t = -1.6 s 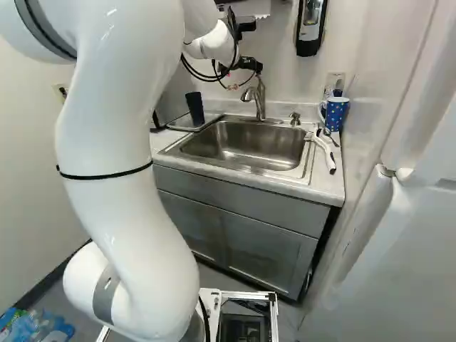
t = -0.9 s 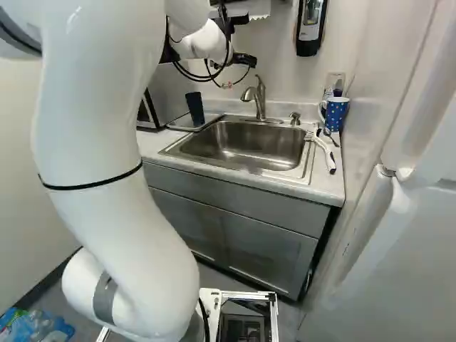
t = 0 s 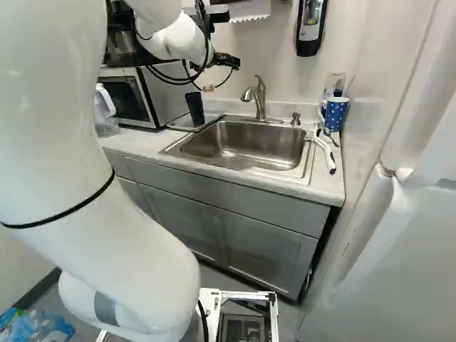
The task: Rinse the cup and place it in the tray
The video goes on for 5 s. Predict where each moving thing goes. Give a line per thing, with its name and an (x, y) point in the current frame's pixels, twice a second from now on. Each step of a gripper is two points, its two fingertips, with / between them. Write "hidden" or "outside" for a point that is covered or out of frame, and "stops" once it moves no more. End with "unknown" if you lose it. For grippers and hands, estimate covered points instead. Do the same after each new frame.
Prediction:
black two-finger gripper: (237, 68)/(199, 68) (235, 78)/(198, 78) (233, 89)/(197, 89) (234, 100)/(198, 99) (238, 107)/(200, 105) (241, 108)/(203, 106) stops

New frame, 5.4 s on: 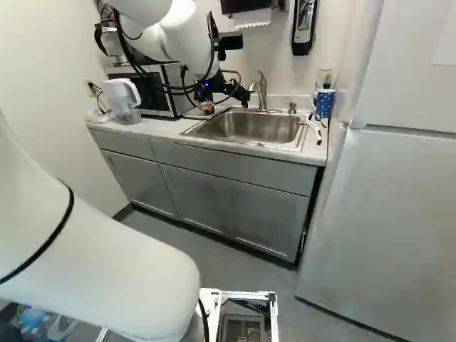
black two-finger gripper: (244, 109)/(205, 108) (244, 109)/(205, 108) (244, 109)/(205, 108) (244, 109)/(205, 108) (244, 109)/(205, 108) (243, 113)/(206, 112) (242, 120)/(207, 119) (240, 128)/(204, 127) (236, 139)/(200, 136) (232, 149)/(195, 146) (229, 156)/(192, 153)

